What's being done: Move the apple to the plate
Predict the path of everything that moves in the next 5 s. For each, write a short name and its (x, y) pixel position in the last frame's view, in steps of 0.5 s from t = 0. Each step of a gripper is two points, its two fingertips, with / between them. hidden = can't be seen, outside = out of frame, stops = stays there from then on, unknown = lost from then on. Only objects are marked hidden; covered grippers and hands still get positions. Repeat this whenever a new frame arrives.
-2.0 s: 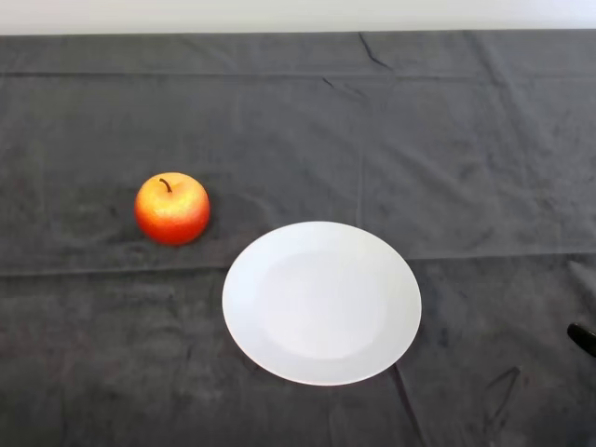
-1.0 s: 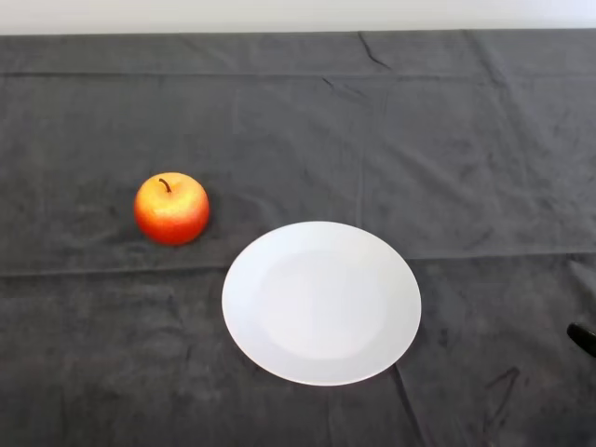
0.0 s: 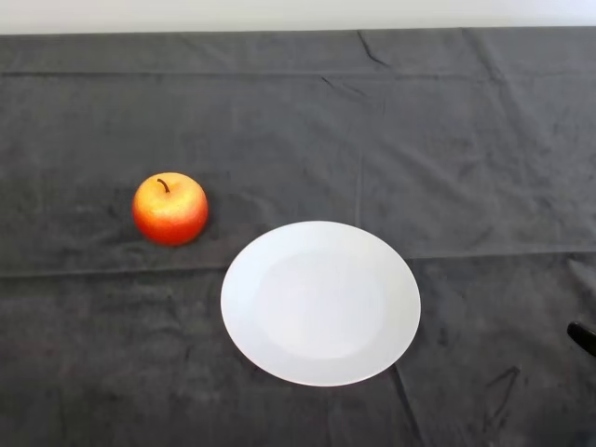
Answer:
red-yellow apple: (172, 209) (172, 209) (172, 209) (172, 209) (172, 209) (172, 209) (184, 213) (180, 210) (213, 139) (289, 200) (338, 244)
left gripper: outside outside (112, 152)/(0, 37) (192, 197)/(48, 61) (223, 229)/(113, 79) (226, 256)/(127, 107) (204, 245)/(184, 167) (200, 240)/(181, 163) (234, 178)/(216, 86) (303, 237)/(302, 151) (346, 284)/(359, 197)

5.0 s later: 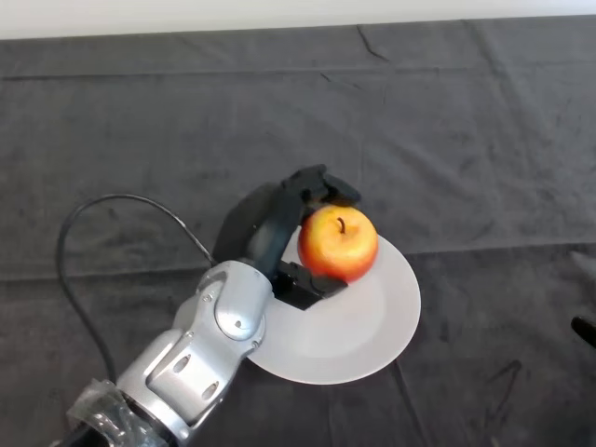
red-yellow apple: (338, 244) (357, 267) stops
left gripper: (346, 284)/(359, 197) (362, 307)/(380, 223) (369, 325)/(375, 198) (369, 342)/(349, 166) (308, 274)/(256, 104) (228, 176)/(110, 0) (120, 124)/(0, 0) outside outside outside outside

